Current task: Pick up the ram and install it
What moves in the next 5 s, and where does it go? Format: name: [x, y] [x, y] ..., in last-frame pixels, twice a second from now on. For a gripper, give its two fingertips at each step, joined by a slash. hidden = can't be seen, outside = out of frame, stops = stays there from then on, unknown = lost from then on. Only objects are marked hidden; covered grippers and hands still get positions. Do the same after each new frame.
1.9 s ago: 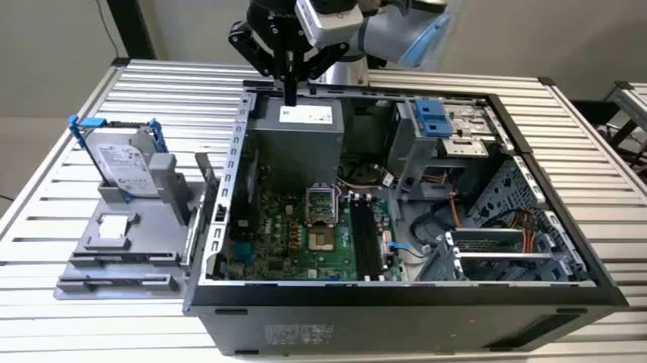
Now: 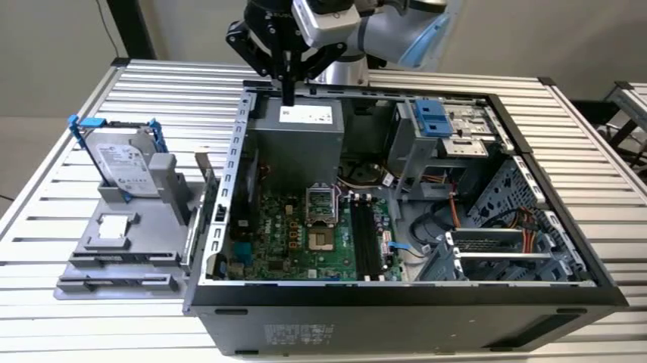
gripper: [290, 102]/[290, 102] [284, 102]/[284, 102] [276, 101]/[276, 101] [269, 101]/[269, 101] [261, 101]/[261, 101] [251, 101]/[251, 101] [241, 100]/[241, 100] [230, 100]/[230, 100] [218, 99]/[218, 99] [207, 99]/[207, 99] [195, 99]/[195, 99]

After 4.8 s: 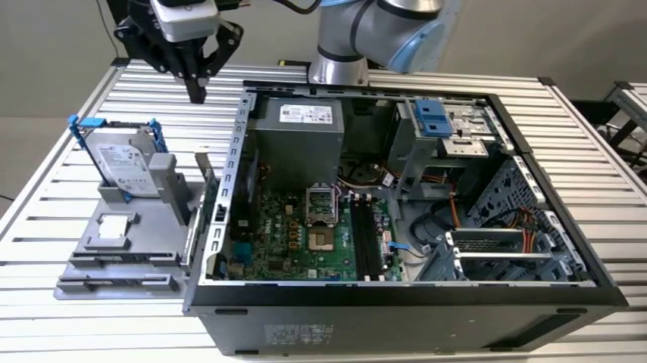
gripper: [200, 99]/[200, 99] [188, 98]/[188, 98] [176, 98]/[176, 98] [164, 98]/[164, 98] [152, 97]/[152, 97] [141, 97]/[141, 97] [129, 96]/[129, 96] [118, 96]/[118, 96] [107, 96]/[107, 96] [96, 95]/[96, 95] [87, 95]/[87, 95]

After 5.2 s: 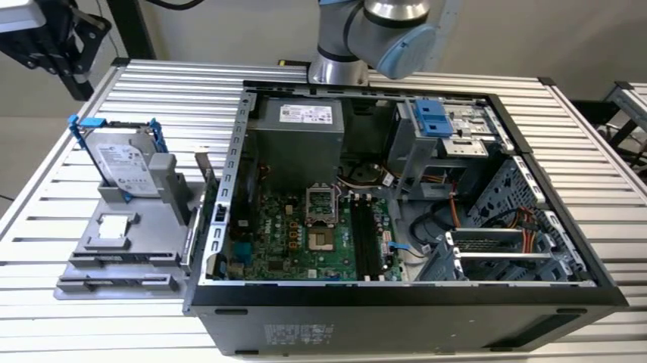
gripper: [85, 95]/[85, 95] [83, 95]/[83, 95] [83, 95]/[83, 95] [80, 99]/[80, 99] [76, 105]/[76, 105] [72, 112]/[72, 112] [70, 117]/[70, 117] [66, 125]/[66, 125] [61, 134]/[61, 134] [56, 143]/[56, 143] [53, 151]/[53, 151]

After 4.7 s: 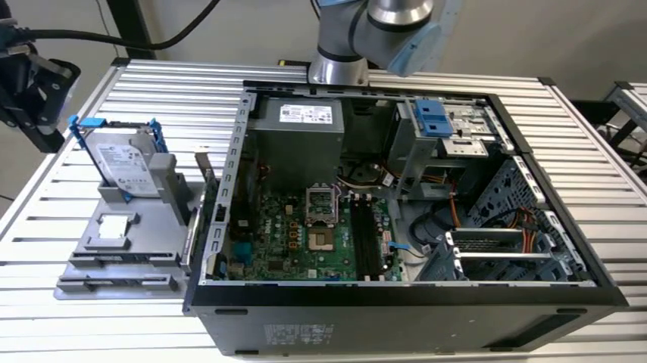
gripper: [55, 146]/[55, 146] [53, 155]/[53, 155] [50, 164]/[50, 164] [48, 171]/[48, 171] stops

